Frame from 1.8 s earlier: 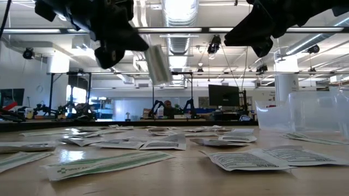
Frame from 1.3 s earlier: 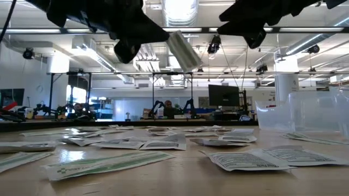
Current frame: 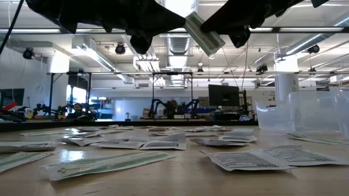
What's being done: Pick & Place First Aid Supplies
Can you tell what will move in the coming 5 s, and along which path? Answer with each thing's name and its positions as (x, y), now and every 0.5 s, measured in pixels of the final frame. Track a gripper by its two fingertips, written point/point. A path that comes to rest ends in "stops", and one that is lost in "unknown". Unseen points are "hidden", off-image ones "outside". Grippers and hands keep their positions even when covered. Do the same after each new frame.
green-striped bandage wrapper: (204, 34) (211, 34) (254, 43) hidden hidden hidden hidden hidden hidden hidden hidden
robot's left gripper: (185, 24)/(185, 24) (185, 27)/(185, 24) (183, 37)/(184, 28) (179, 37)/(179, 29) (177, 43)/(178, 36) (177, 46)/(179, 40) (176, 47)/(178, 41) (176, 47)/(178, 41) (175, 48)/(178, 43) (155, 57)/(157, 52) (135, 64)/(139, 60)
robot's right gripper: (203, 30)/(203, 31) (211, 32)/(211, 32) (254, 41)/(254, 41) (328, 29)/(328, 29) outside outside outside outside outside outside (281, 12)/(279, 18)

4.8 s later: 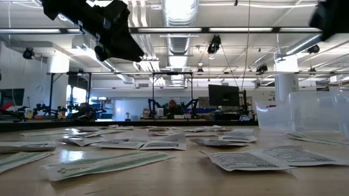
robot's left gripper: (139, 61)/(142, 57) (131, 66)/(134, 64) (124, 60)/(128, 57) (106, 70)/(112, 67) (99, 90)/(105, 88) (131, 89)/(136, 84) (135, 98)/(136, 95) (130, 110)/(128, 109) (128, 114)/(126, 115) (130, 115)/(128, 115) (129, 120)/(128, 121)
robot's right gripper: (322, 28)/(316, 38) outside outside (246, 10)/(250, 8) stops

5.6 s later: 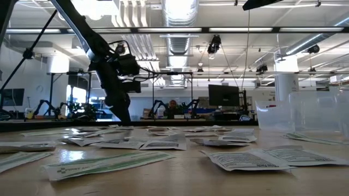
small square printed packet: (124, 128) (124, 128) (122, 128) (122, 117) (124, 100) (125, 83) (132, 66) (143, 50) (154, 34) (166, 33) (177, 36)
robot's left gripper: (128, 125)/(128, 126) (124, 129)/(124, 129) (121, 130)/(122, 130) (121, 127)/(121, 127) (122, 116)/(122, 116) (124, 85)/(124, 85) (132, 59)/(132, 59) (148, 41)/(148, 41) (155, 33)/(155, 33) (157, 26)/(157, 26) (173, 34)/(173, 34)
robot's right gripper: (244, 8)/(247, 7) (244, 8)/(247, 7) (244, 8)/(247, 7) (244, 8)/(247, 7) (245, 8)/(247, 7) (244, 8)/(247, 7) (244, 8)/(247, 7) (243, 13)/(245, 13) (240, 15)/(240, 17) (230, 8)/(231, 12) (223, 1)/(224, 8)

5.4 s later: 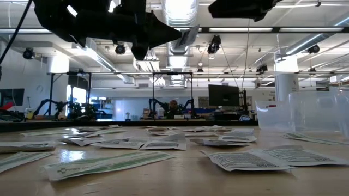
small square printed packet: (186, 38) (187, 38) (185, 39) (185, 41) (187, 45) (213, 48) (234, 47) (257, 51) (278, 62) (296, 80) (291, 95)
robot's left gripper: (182, 36)/(182, 36) (182, 36)/(182, 36) (182, 36)/(182, 36) (182, 36)/(182, 36) (181, 41)/(182, 41) (178, 47)/(181, 42) (158, 49)/(159, 45) (148, 56)/(149, 53) stops
robot's right gripper: (209, 12)/(211, 16) (202, 21)/(207, 26) (193, 36)/(199, 39) (194, 36)/(194, 36) (198, 41)/(199, 41) (220, 45)/(220, 45) (240, 43)/(240, 43) (263, 46)/(263, 46) (286, 60)/(286, 60) (298, 74)/(298, 74) (292, 89)/(292, 89)

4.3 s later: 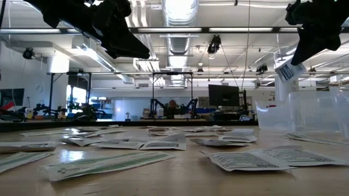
small square printed packet: (290, 69) (295, 90) (289, 100) (290, 103) hidden hidden hidden hidden hidden hidden hidden
robot's left gripper: (148, 57)/(149, 53) (148, 57)/(149, 53) (148, 57)/(149, 53) (148, 57)/(149, 53) (148, 57)/(149, 53) (147, 59)/(147, 55) (143, 65)/(143, 62) stops
robot's right gripper: (293, 65)/(293, 65) (298, 87)/(298, 87) (293, 96)/(293, 97) (294, 97)/(296, 98) (285, 76)/(288, 79) (258, 40)/(258, 43) (239, 49)/(239, 50) (237, 84)/(233, 83) (227, 108)/(224, 107) (220, 113)/(218, 112) (221, 121)/(219, 120)

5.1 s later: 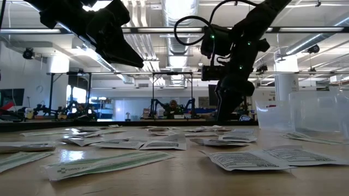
small white sachet: (225, 130) (225, 130) (225, 130) (226, 129) (231, 122) (239, 94) (258, 61) (320, 49) hidden hidden hidden
robot's right gripper: (218, 122)/(217, 121) (221, 126)/(220, 125) (224, 131)/(224, 130) (222, 131)/(222, 130) (226, 127)/(226, 127) (227, 97)/(227, 97) (256, 54)/(256, 54) (325, 44)/(325, 44) outside outside outside

